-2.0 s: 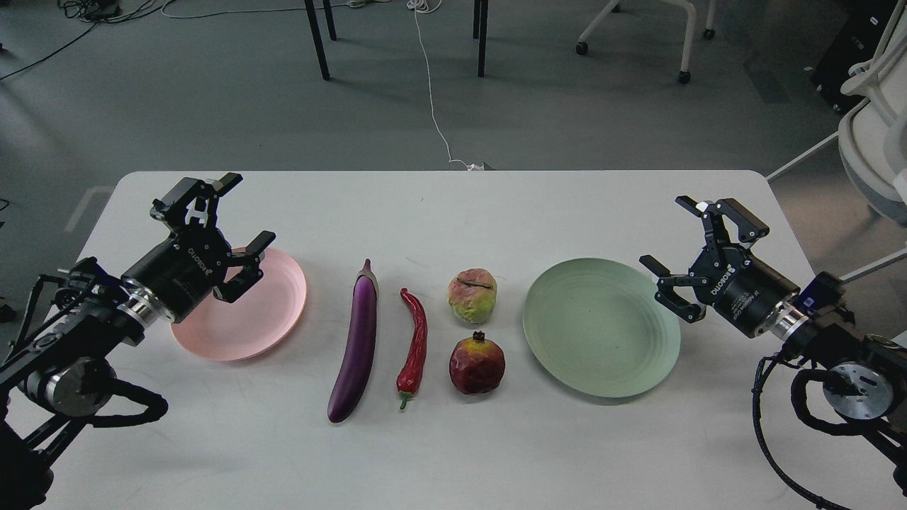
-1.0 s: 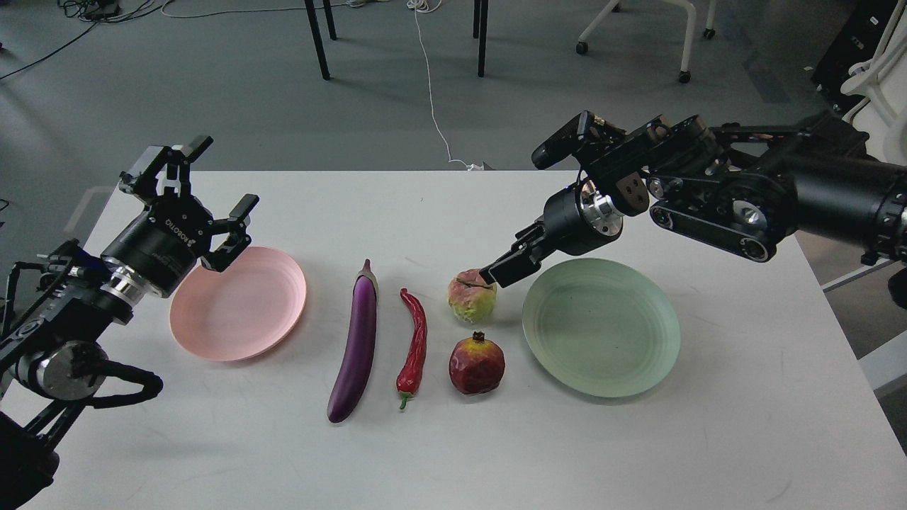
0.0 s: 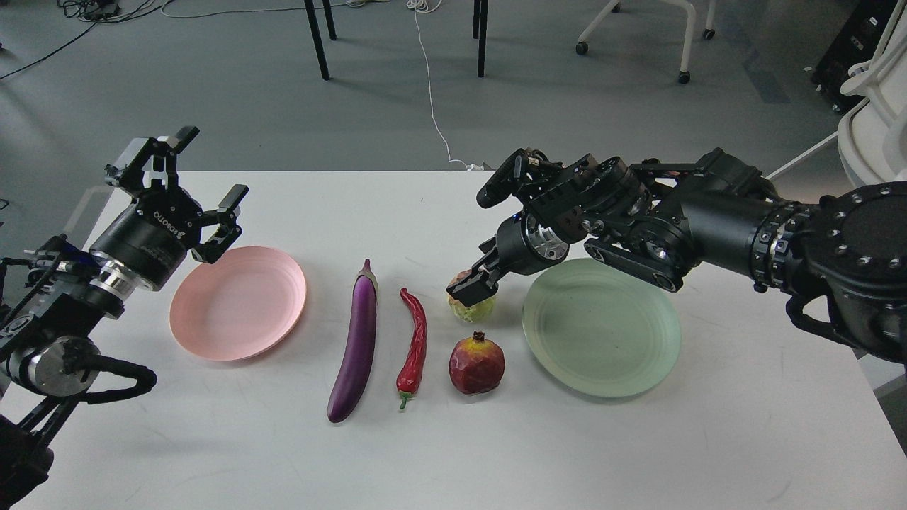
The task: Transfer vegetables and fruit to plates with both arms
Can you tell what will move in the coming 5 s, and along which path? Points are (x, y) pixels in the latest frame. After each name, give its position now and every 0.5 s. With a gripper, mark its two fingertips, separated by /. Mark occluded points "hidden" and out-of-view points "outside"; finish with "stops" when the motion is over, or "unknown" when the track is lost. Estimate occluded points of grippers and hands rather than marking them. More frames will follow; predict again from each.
green-pink peach: (472, 296) (472, 296) (469, 290) (575, 246) (602, 272) (611, 289) stops
dark red pomegranate: (476, 364) (476, 364) (476, 364) (476, 364) (476, 364) (476, 364) (476, 364) (476, 363) (487, 343) (566, 303) (589, 334)
robot's right gripper: (453, 296)/(484, 257) (460, 305)/(489, 271) (462, 296)/(476, 279) (545, 248)/(559, 229) (594, 297)/(625, 262) (552, 295)/(580, 255) (478, 366)/(501, 322) (458, 372)/(475, 343) (468, 338)/(479, 321) (564, 308)/(578, 287) (574, 319)/(600, 280)

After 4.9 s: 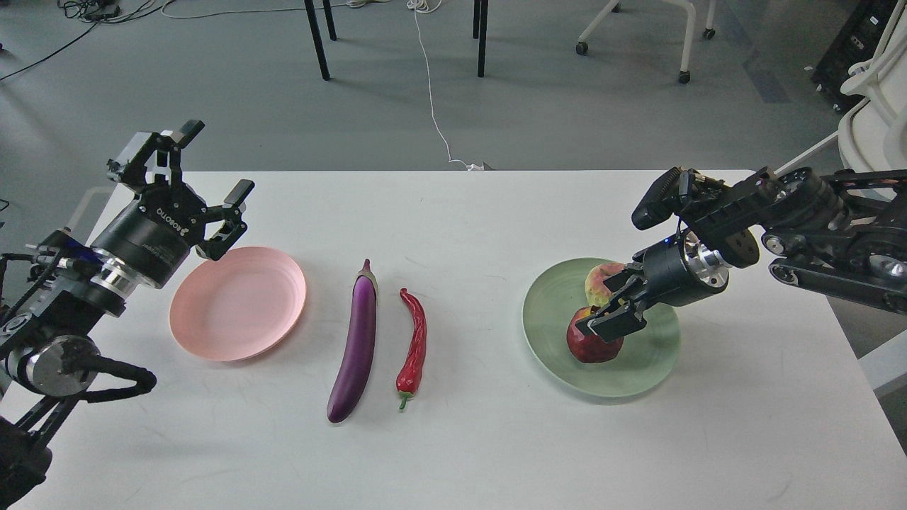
dark red pomegranate: (594, 334) (553, 329) stops
purple eggplant: (356, 344) (356, 344) (356, 344) (356, 344) (356, 344) (331, 307) (257, 268) (234, 294) (220, 302) (226, 302) (228, 302)
robot's left gripper: (203, 126)/(253, 181) (277, 147)/(292, 197) (359, 313)/(315, 298) (356, 327)/(312, 308) (372, 337)/(332, 322) (366, 339)/(360, 337) (291, 270)/(279, 267) (237, 291)/(187, 284) (335, 255)/(290, 235) (435, 335)/(390, 311) (447, 354)/(405, 334)
robot's right gripper: (579, 328)/(606, 288) (566, 145)/(575, 189) (672, 131)/(648, 188) (687, 133)/(662, 189) (688, 136)/(663, 192) (694, 138)/(669, 193) (695, 136)/(669, 192) (695, 136)/(669, 191) (696, 133)/(670, 189) (704, 147)/(678, 202) (708, 145)/(682, 200)

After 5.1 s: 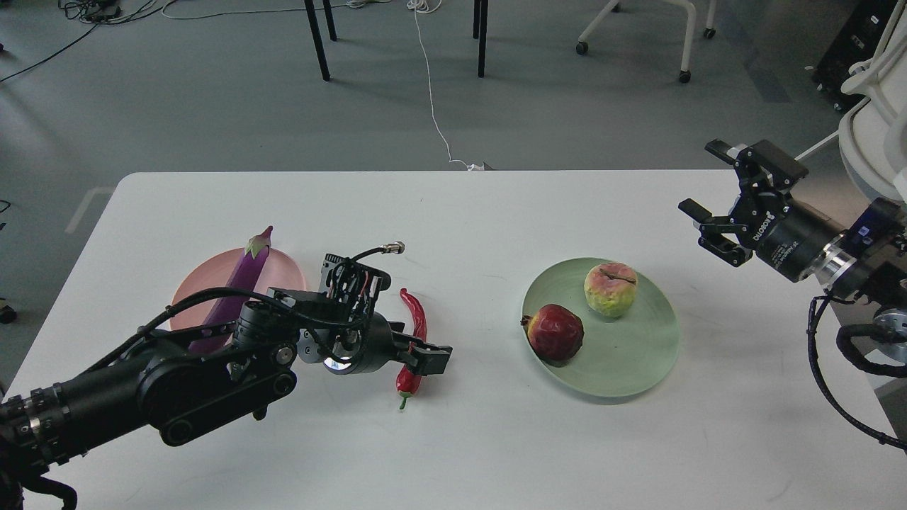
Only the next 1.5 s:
red chili pepper: (414, 348) (405, 334) (284, 300) (263, 304)
robot's left gripper: (443, 355)/(411, 341) (420, 341)/(416, 339) (294, 296)/(287, 293) (289, 297)/(239, 279)

